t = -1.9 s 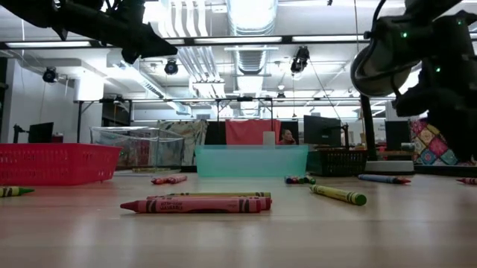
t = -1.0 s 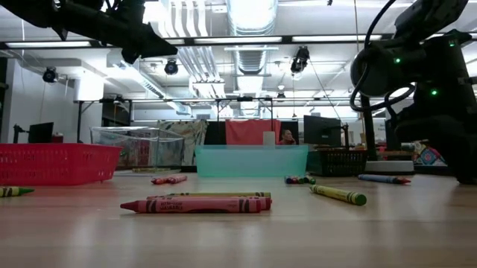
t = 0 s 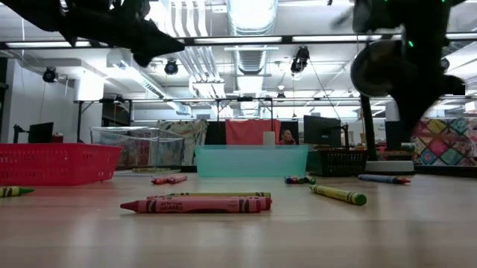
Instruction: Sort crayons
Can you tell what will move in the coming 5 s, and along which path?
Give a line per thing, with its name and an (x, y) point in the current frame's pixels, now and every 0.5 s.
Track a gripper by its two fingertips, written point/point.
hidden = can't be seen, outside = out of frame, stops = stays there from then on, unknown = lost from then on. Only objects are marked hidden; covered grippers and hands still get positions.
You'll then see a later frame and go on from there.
red crayon: (432, 136) (320, 79) (237, 41) (215, 37) (214, 37) (179, 61) (144, 84) (87, 111) hidden hidden hidden
robot's left gripper: (184, 47)/(184, 47) (203, 41)/(202, 38) (218, 40)/(214, 33) (223, 42)/(219, 35) (221, 37)/(221, 37) (209, 27)/(209, 27) (152, 90)/(152, 90) (72, 123)/(72, 123) (46, 137)/(45, 135) (80, 131)/(79, 129) (173, 84)/(172, 83)
robot's right gripper: (405, 133)/(406, 133) (276, 42)/(276, 43) (232, 21)/(233, 21) (212, 15)/(212, 16) (213, 16)/(213, 17) (229, 8)/(229, 8) (243, 36)/(243, 37) (245, 48)/(245, 48) (246, 50)/(246, 50) (247, 52)/(247, 52) (266, 79)/(267, 79)

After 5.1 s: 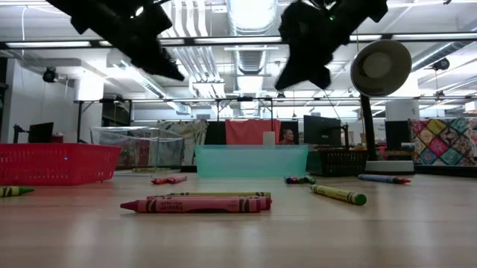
red crayon: hidden hidden hidden hidden hidden hidden hidden (476, 182) (444, 154) (368, 113) (292, 72)
robot's left gripper: (183, 78)/(182, 77) (204, 87)/(203, 86) (210, 89)/(209, 88) (211, 87)/(211, 86) (211, 86)/(211, 86) (211, 86)/(211, 86) (211, 86)/(211, 85) (214, 80)/(214, 79) (228, 55)/(226, 51) (240, 56)/(235, 49) (247, 52)/(242, 45)
robot's right gripper: (277, 89)/(277, 89) (349, 122)/(349, 123) (372, 127)/(373, 127) (473, 134)/(473, 134) outside outside outside outside (409, 148)/(409, 148) (263, 44)/(263, 44) (241, 37)/(242, 38)

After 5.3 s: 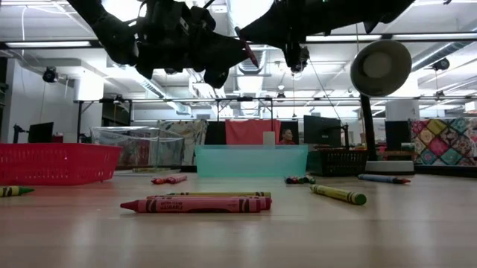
red crayon: (247, 47) (236, 46) (226, 45) (200, 55) (118, 100) hidden hidden hidden hidden hidden hidden
robot's left gripper: (248, 52)/(244, 45) (248, 37)/(246, 33) (244, 39)/(244, 39) (205, 53)/(205, 53) (125, 98)/(125, 98) (62, 136)/(62, 135) (52, 143)/(52, 143) (127, 113)/(126, 112) (181, 89)/(180, 89) (193, 92)/(193, 92) (194, 94)/(194, 94)
robot's right gripper: (240, 36)/(240, 36) (238, 28)/(238, 28) (241, 27)/(241, 27) (245, 29)/(246, 29) (245, 35)/(245, 36) (245, 38)/(246, 39) (248, 47)/(248, 47) (251, 55)/(251, 55) (266, 86)/(266, 86) (281, 99)/(281, 100) (337, 133)/(337, 133)

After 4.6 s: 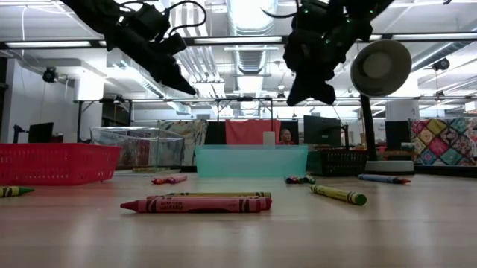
robot's right gripper: (288, 104)/(289, 105) (368, 135)/(368, 135) outside outside outside outside outside outside outside outside outside

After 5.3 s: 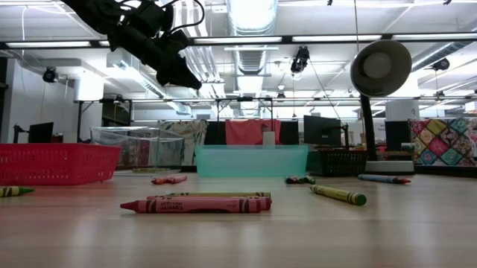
black crayon: hidden hidden hidden (310, 86) (306, 117) (322, 146) hidden hidden hidden hidden hidden
robot's left gripper: (199, 87)/(200, 86) (200, 87)/(200, 86) (203, 83)/(203, 82) (205, 80)/(205, 79) (204, 81)/(205, 80) (204, 81)/(205, 80) (204, 82)/(204, 81) (204, 82)/(204, 81) (202, 85)/(203, 84) (197, 87)/(197, 85) (183, 82)/(183, 78)
robot's right gripper: outside outside (472, 125)/(472, 125) (290, 79)/(290, 79) (306, 123)/(306, 123) (315, 148)/(315, 147) (314, 147)/(314, 147) (312, 148)/(315, 147) (304, 135)/(306, 134) (294, 113)/(296, 112) (290, 108)/(293, 107)

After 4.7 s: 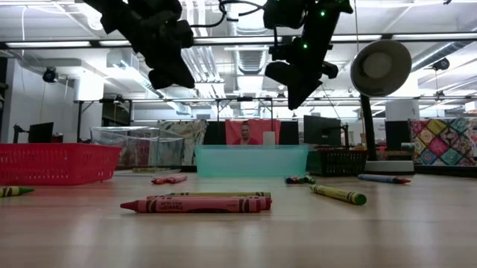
robot's left gripper: (191, 85)/(191, 83) (163, 86)/(163, 82) (96, 89)/(97, 85) (48, 123)/(49, 120) outside outside outside outside outside outside outside
robot's right gripper: (291, 109)/(294, 108) (291, 109)/(293, 108) (289, 107)/(291, 106) (284, 105)/(286, 104) stops

